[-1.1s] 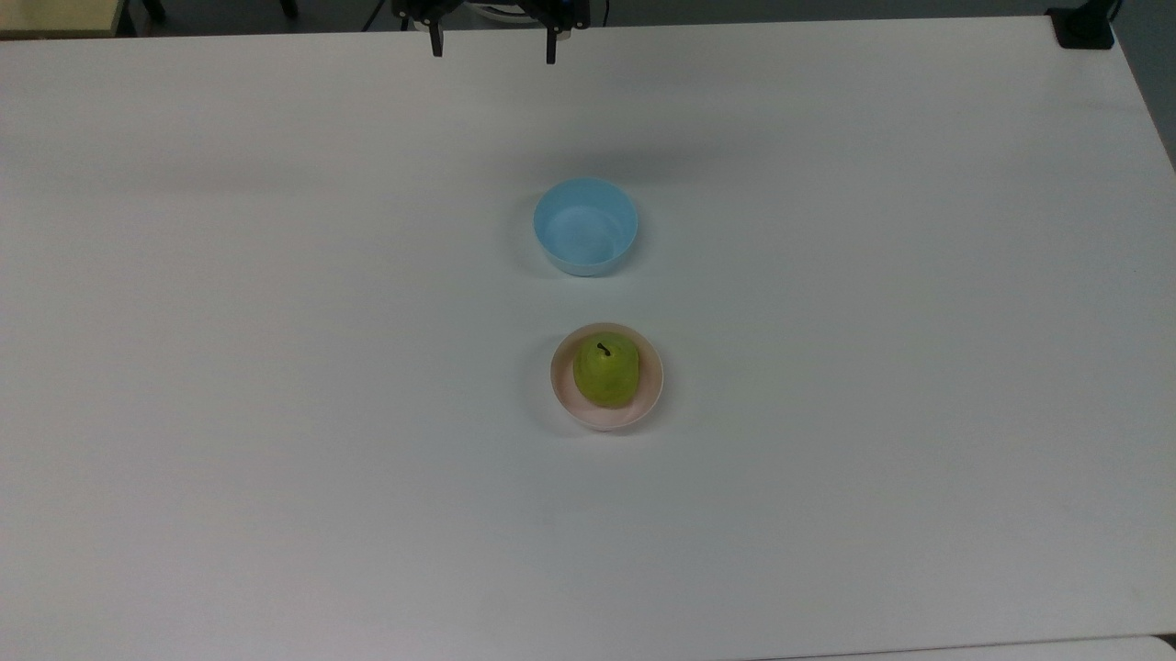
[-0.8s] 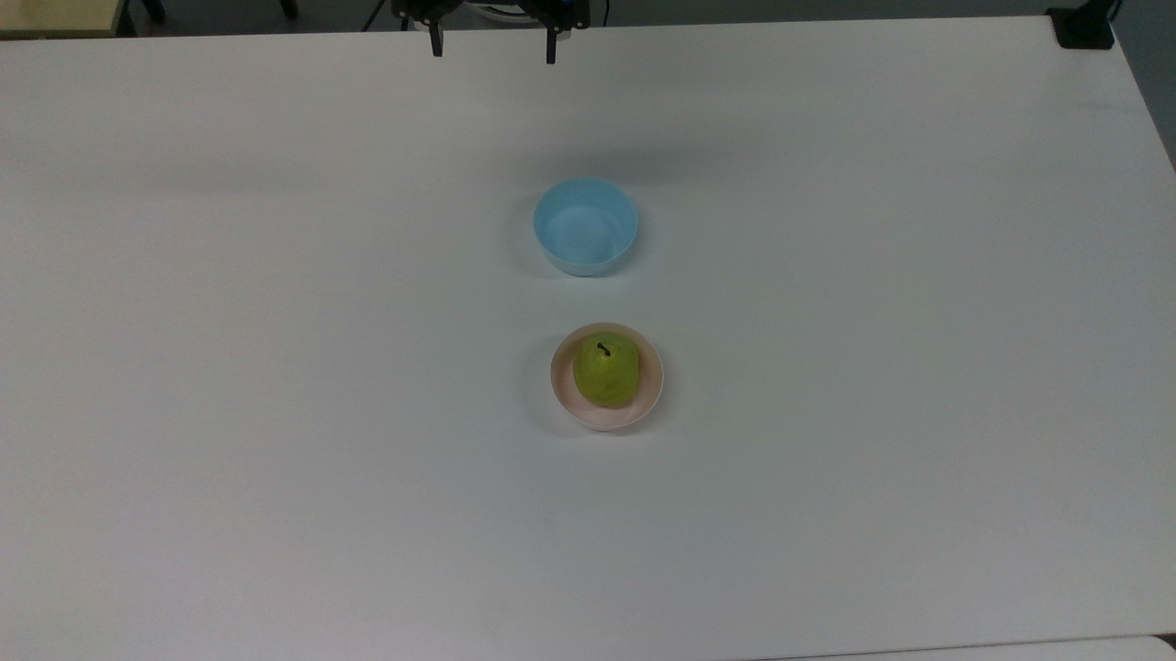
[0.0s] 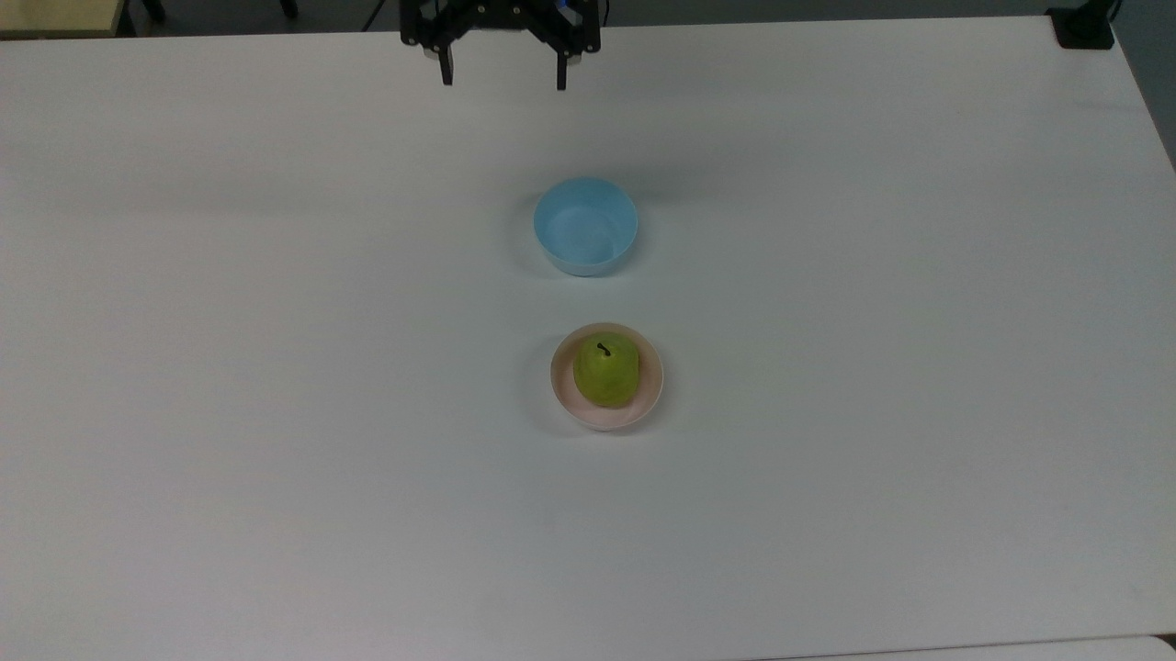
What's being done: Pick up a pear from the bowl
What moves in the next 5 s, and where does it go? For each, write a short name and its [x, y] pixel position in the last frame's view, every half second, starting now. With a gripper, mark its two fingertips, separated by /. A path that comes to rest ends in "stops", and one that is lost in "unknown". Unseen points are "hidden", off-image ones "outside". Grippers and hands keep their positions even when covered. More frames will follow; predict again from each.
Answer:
green pear: [606, 369] [606, 369] [606, 369] [606, 369] [606, 369] [606, 369] [606, 369] [607, 369] [611, 374] [610, 370] [590, 351]
gripper: [453, 78]/[555, 83] [477, 148]/[576, 150] [533, 210]/[626, 207] [552, 275]/[641, 270] [553, 325]/[637, 320] [563, 350]/[638, 345] [574, 363]/[648, 357] [577, 369]/[647, 364] [584, 375]/[642, 370] [584, 374]/[644, 369] [560, 350]/[623, 347]

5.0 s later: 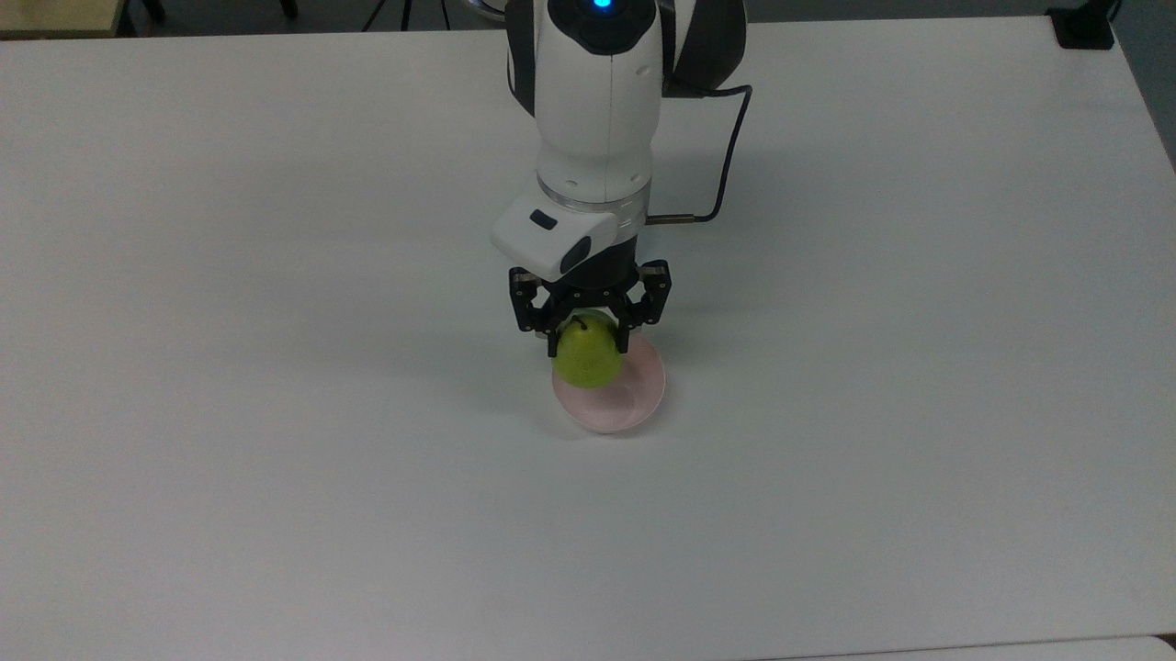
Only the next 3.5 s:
green pear: [588, 349] [446, 358] [404, 379] [395, 395] [393, 407] stops
gripper: [555, 350]/[619, 347] [418, 353]/[482, 357] [370, 376]/[431, 381] [366, 396]/[429, 400] [346, 390]/[433, 396] [350, 303]/[445, 310] [417, 194]/[514, 204] [434, 82]/[534, 92]

